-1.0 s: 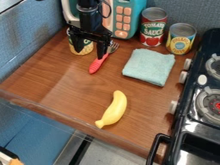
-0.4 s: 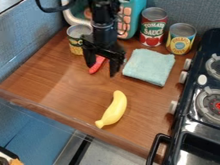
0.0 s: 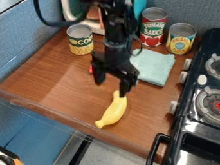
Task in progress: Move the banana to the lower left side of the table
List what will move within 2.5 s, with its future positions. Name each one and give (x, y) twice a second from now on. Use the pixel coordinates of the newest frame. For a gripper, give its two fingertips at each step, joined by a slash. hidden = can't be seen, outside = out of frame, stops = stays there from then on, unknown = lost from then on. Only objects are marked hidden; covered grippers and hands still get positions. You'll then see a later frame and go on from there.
yellow toy banana: (114, 110) (111, 110) (96, 101) (62, 81) (37, 76) (41, 74)
black robot gripper: (99, 84)/(122, 97) (100, 104)/(119, 116) (86, 103)/(102, 113) (55, 83)/(70, 90) (30, 80)/(43, 86) (31, 71)/(48, 78)

